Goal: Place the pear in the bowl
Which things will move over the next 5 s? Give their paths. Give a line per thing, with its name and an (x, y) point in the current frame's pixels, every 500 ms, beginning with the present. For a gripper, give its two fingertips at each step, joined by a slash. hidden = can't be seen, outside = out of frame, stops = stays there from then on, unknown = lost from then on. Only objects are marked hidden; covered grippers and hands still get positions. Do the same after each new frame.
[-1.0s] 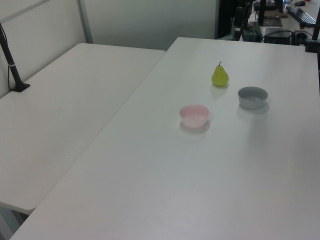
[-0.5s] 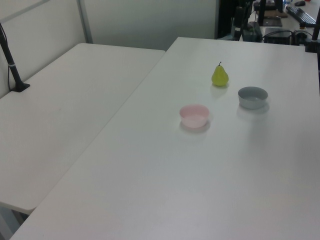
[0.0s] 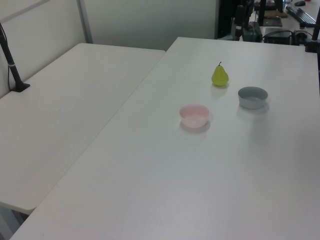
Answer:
green pear: (220, 76) (220, 76) (220, 76) (220, 76) (220, 76) (220, 76) (219, 76) (219, 76) (216, 67) (207, 63) (200, 80)
gripper: (244, 28)/(238, 36) (245, 25)/(245, 34) (230, 40)/(229, 51) (226, 55)/(223, 66) (228, 63)/(220, 73) (226, 69)/(217, 78) (223, 73)/(217, 80) (223, 73)/(217, 80) (220, 65)/(214, 72) (212, 60)/(207, 67) (204, 77)/(199, 84)

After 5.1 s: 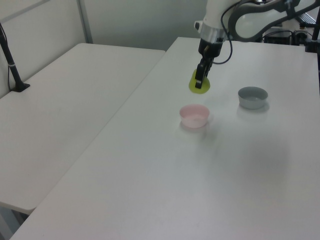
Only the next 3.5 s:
green pear: (199, 82) (194, 100) (193, 108) (195, 111) stops
gripper: (203, 79)/(198, 87) (198, 97)/(193, 106) (197, 106)/(192, 116) (197, 106)/(191, 117) (199, 91)/(192, 104) (219, 62)/(209, 75) (244, 30)/(236, 38) (246, 27)/(240, 34)

